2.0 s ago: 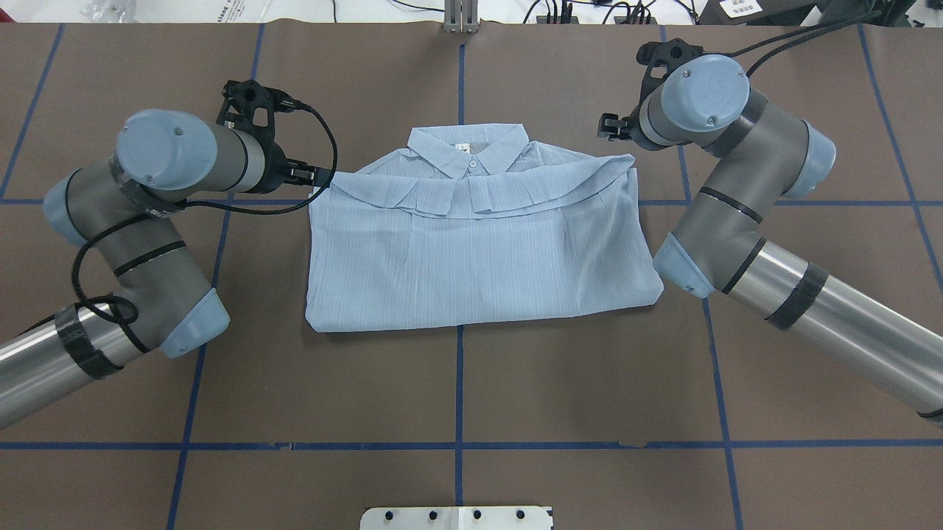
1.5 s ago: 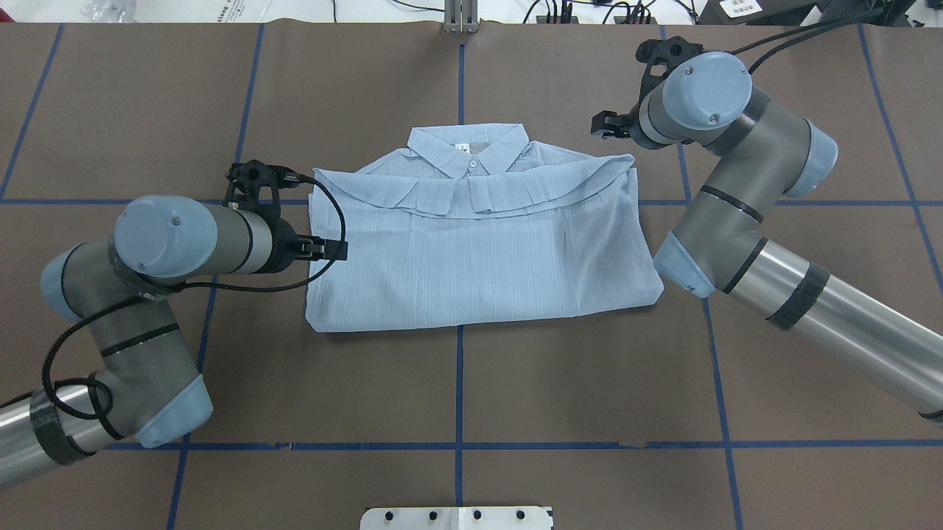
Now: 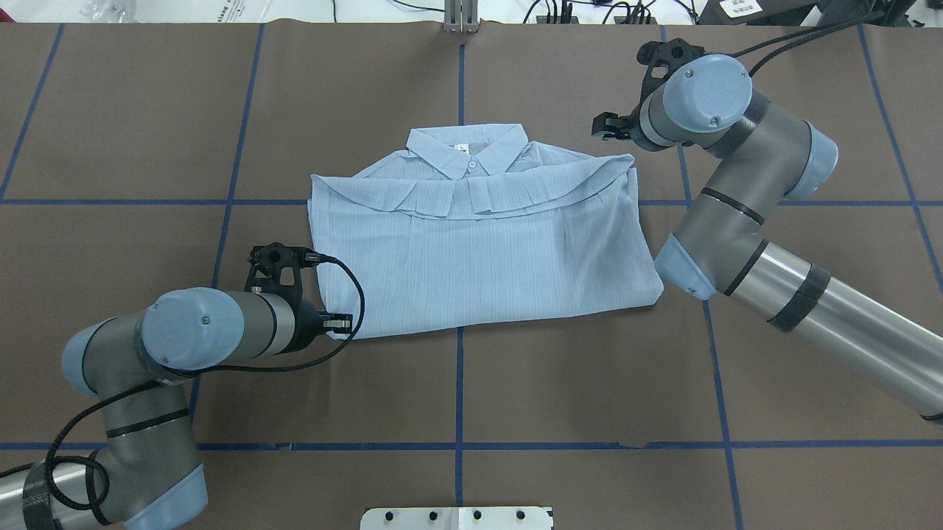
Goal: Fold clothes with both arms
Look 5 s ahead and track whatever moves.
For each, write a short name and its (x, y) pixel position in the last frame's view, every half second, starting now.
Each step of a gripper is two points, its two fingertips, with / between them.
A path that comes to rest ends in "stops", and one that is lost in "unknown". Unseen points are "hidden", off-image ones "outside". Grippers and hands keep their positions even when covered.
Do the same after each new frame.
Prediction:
light blue shirt: (480, 240) (457, 224) (430, 207) (423, 181) stops
robot's left gripper: (337, 317)/(338, 317) (288, 224)/(289, 224) (290, 120)/(291, 120) (311, 72)/(316, 73) (269, 82)/(306, 90) (251, 91)/(298, 101) (250, 97)/(297, 107) stops
robot's right gripper: (606, 135)/(658, 141) (604, 135)/(656, 141) (596, 135)/(648, 140) (577, 138)/(630, 146) (544, 158)/(595, 171) (504, 200)/(553, 221) (502, 229)/(549, 248) (506, 243)/(549, 260) (506, 249)/(546, 264) (512, 253)/(543, 264) (523, 257)/(529, 259)

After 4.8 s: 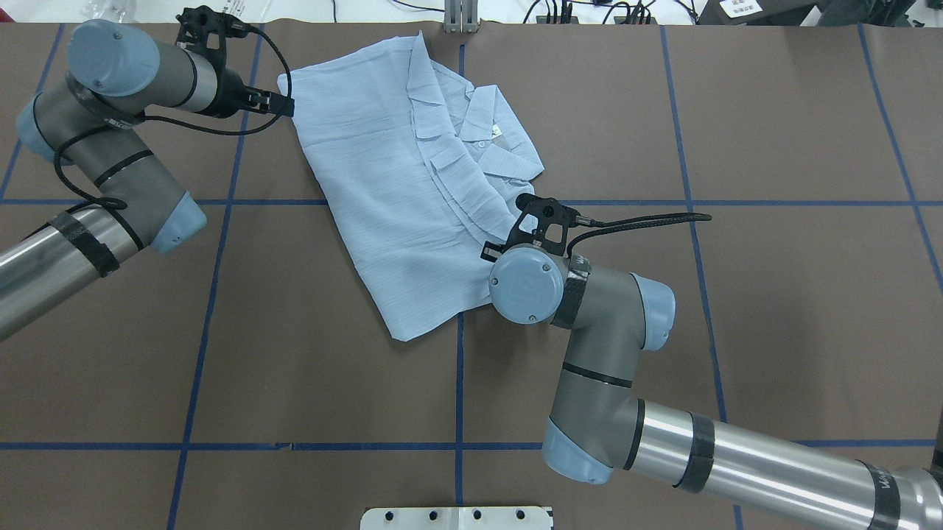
light blue shirt: (420, 181) (427, 194) (435, 207) (444, 223) (455, 247) (458, 255) stops
robot's right gripper: (514, 254)/(540, 263) (525, 255)/(525, 255) (551, 261)/(552, 262) (542, 319)/(542, 320) (540, 358)/(543, 359) (533, 328)/(574, 339) (506, 264)/(566, 270) (497, 291)/(552, 284) (496, 327)/(548, 313) (508, 334)/(558, 315) (512, 335)/(562, 314)

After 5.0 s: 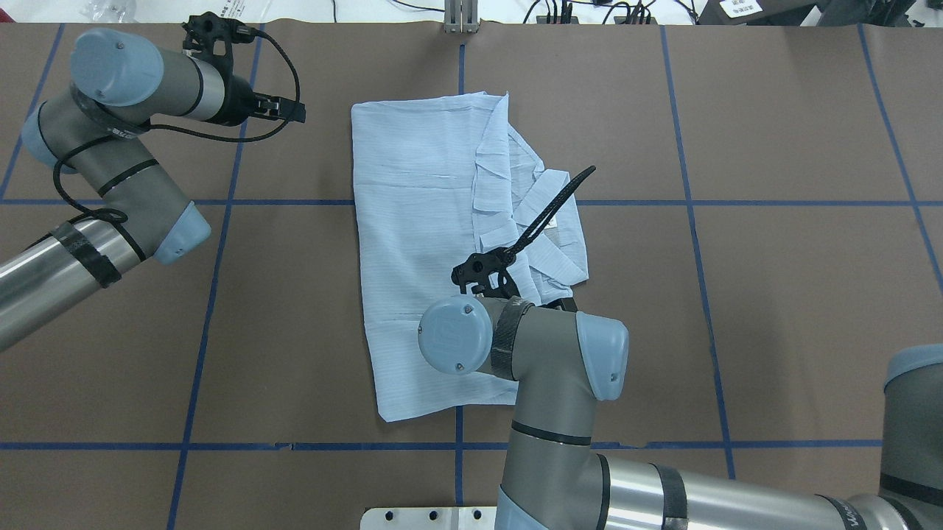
robot's right gripper: (511, 335)/(561, 314) (510, 335)/(560, 315) (508, 338)/(558, 319) (507, 348)/(557, 328) (516, 353)/(566, 333) (534, 337)/(583, 317) (548, 317)/(599, 296) (594, 320)/(648, 300) (615, 323)/(672, 306) (542, 295)/(599, 281) (505, 278)/(557, 260)

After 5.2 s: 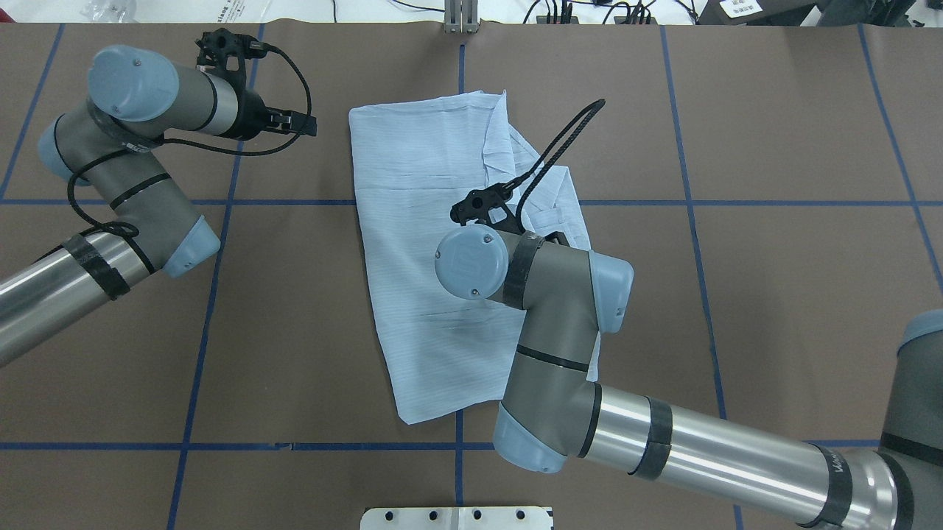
robot's left gripper: (268, 124)/(314, 130) (263, 129)/(309, 135) (263, 129)/(308, 135) (262, 130)/(307, 136) (261, 130)/(307, 136) (260, 136)/(308, 140) (304, 237)/(357, 235) (347, 359)/(402, 351) (363, 403)/(406, 396) (381, 403)/(422, 396) (386, 405)/(423, 399)
robot's right gripper: (505, 273)/(552, 251) (519, 261)/(537, 249) (527, 251)/(527, 251) (565, 235)/(566, 235) (590, 242)/(605, 236) (542, 232)/(595, 223) (546, 234)/(602, 233) (555, 237)/(611, 236) stops

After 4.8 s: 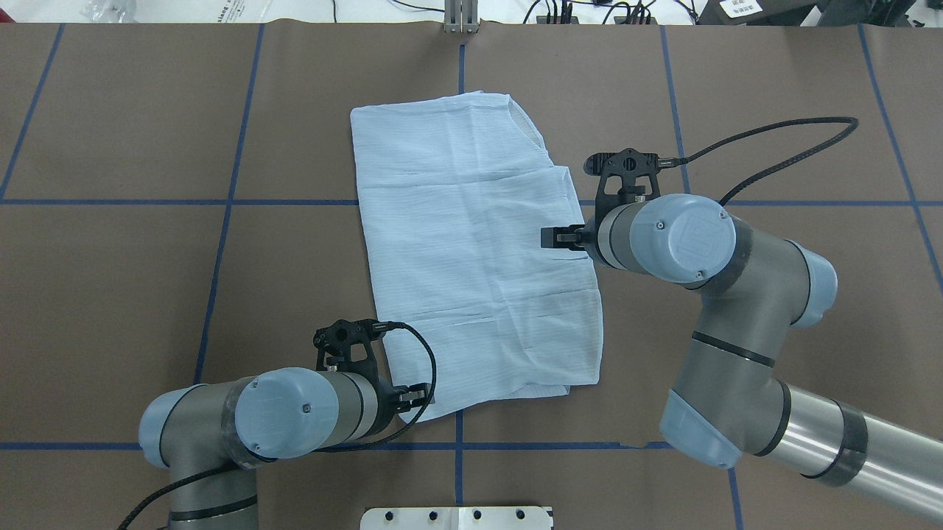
robot's left gripper: (383, 403)/(424, 396) (389, 410)/(424, 404) (392, 415)/(424, 410) (397, 414)/(423, 410) (401, 415)/(424, 411) (402, 415)/(424, 411) (411, 413)/(414, 412) stops
robot's right gripper: (556, 237)/(612, 237) (556, 238)/(612, 238) (556, 238)/(613, 238) (556, 238)/(612, 239) (556, 239)/(612, 239) (556, 239)/(612, 239) (557, 239)/(613, 241) (547, 277)/(602, 289) (532, 345)/(582, 374) (531, 379)/(573, 410) (533, 379)/(565, 403)

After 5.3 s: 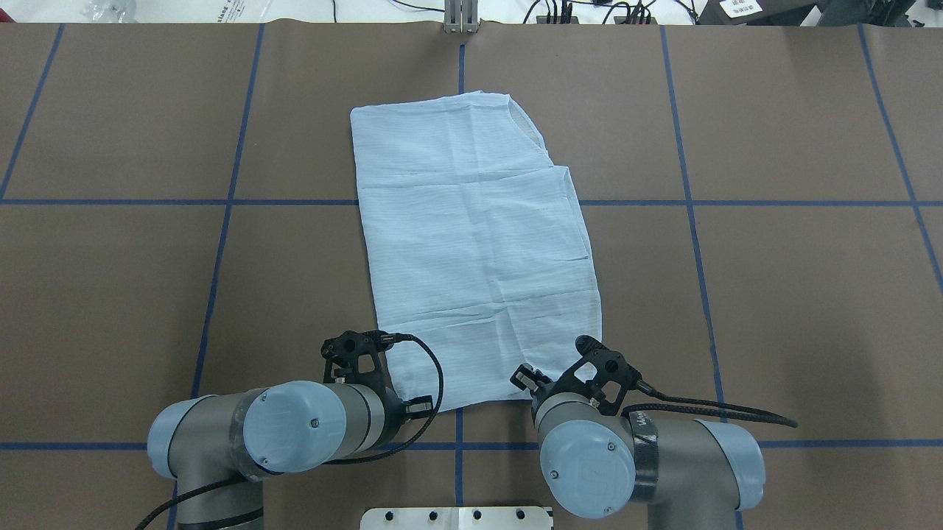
light blue shirt: (473, 258) (473, 258) (473, 259) (476, 273) (473, 310) (471, 313) (469, 298) (469, 290) (469, 280) (469, 272) (467, 267)
robot's left gripper: (411, 409)/(411, 409) (411, 409)/(412, 409) (412, 410)/(412, 410) (419, 409)/(420, 409) (382, 439)/(383, 439) (369, 400)/(370, 400) (355, 301)/(356, 301) (366, 245)/(366, 245) (366, 211)/(366, 211) (370, 192)/(370, 192) (363, 195)/(363, 195)
robot's right gripper: (537, 375)/(565, 396) (539, 374)/(560, 390) (547, 379)/(547, 380) (549, 378)/(549, 378) (556, 424)/(557, 424) (549, 393)/(549, 393) (521, 307)/(521, 307) (502, 257)/(502, 257) (502, 214)/(503, 214) (502, 191)/(503, 191) (495, 191)/(496, 191)

